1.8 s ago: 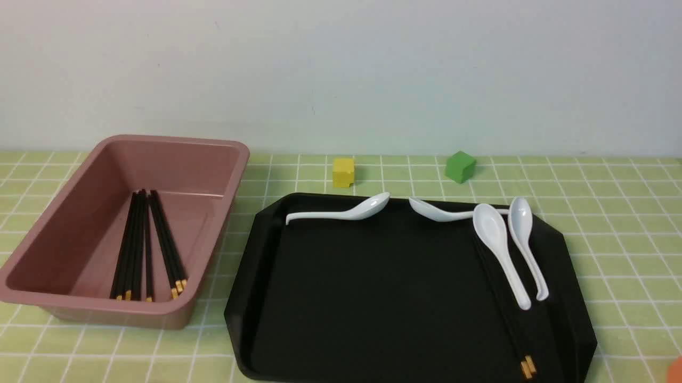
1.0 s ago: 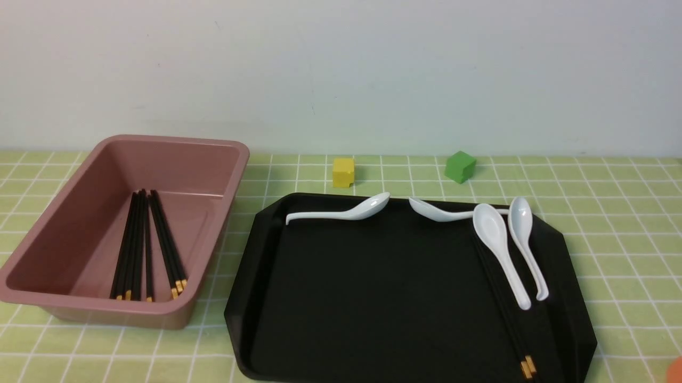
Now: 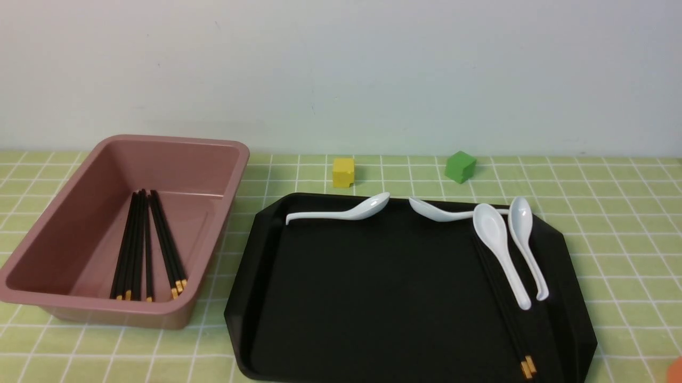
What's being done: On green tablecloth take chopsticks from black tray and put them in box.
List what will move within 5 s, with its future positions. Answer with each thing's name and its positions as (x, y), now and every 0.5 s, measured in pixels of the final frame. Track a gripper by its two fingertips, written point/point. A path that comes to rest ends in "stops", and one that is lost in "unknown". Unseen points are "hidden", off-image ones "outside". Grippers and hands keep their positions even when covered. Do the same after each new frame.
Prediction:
black chopstick with gold band: (500, 302) (500, 302) (500, 302) (500, 302) (500, 302) (501, 301) (493, 299) (358, 216) (193, 145) (145, 220) (147, 252)
black chopstick with gold band: (505, 299) (505, 299) (505, 299) (505, 299) (505, 299) (506, 299) (497, 297) (362, 214) (197, 144) (151, 221) (164, 246)
robot's right gripper: outside outside outside outside (532, 366)/(541, 365) (509, 357)/(535, 351) (516, 357)/(527, 355) (415, 259)/(425, 260) (160, 187)/(172, 186) (195, 222)/(209, 216) outside

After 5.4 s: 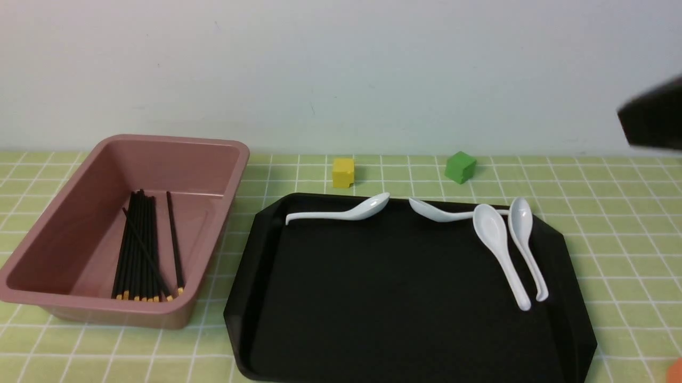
robot's right gripper: (633, 109)/(634, 108) (624, 315)/(625, 313) (622, 337)/(624, 334) (616, 362)/(619, 358) outside outside outside stops

